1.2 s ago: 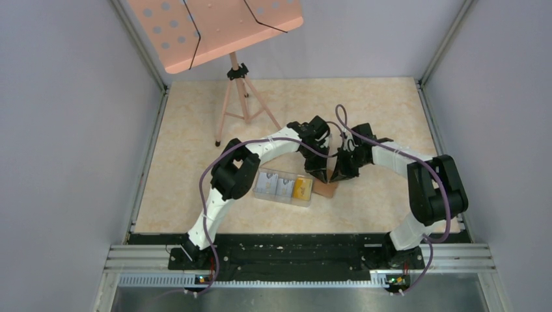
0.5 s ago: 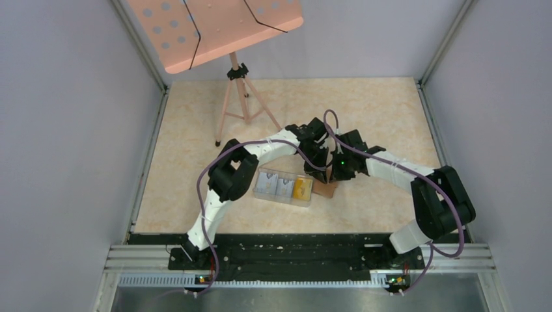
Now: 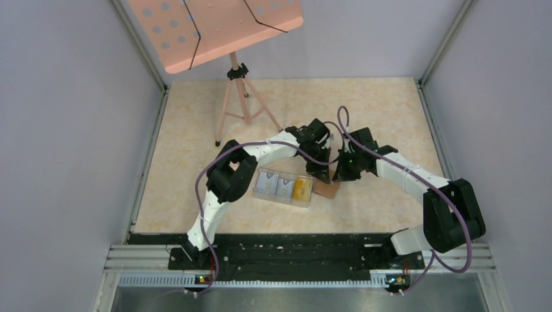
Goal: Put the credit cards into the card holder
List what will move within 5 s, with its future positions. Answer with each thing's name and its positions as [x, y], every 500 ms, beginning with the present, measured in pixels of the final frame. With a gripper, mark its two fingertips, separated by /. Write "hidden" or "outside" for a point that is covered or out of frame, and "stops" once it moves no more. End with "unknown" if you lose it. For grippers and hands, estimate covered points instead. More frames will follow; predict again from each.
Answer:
robot's left gripper: [329, 182]/[329, 182] [327, 181]/[327, 181] [327, 182]/[327, 182] [325, 183]/[325, 183] [325, 183]/[325, 183] [328, 180]/[328, 180] [327, 181]/[327, 181] [328, 185]/[328, 185] [328, 189]/[328, 189] [324, 181]/[324, 181] [320, 161]/[328, 160]

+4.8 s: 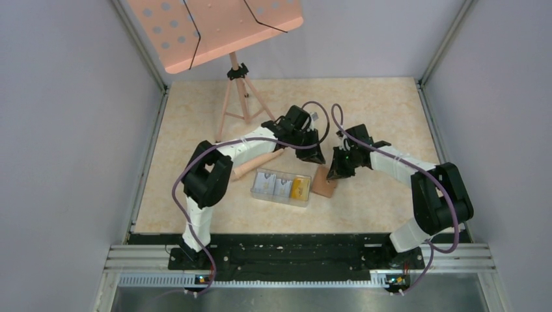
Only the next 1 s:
robot's left gripper: [322, 162]/[325, 162] [315, 160]/[327, 158] [291, 157]/[309, 152]

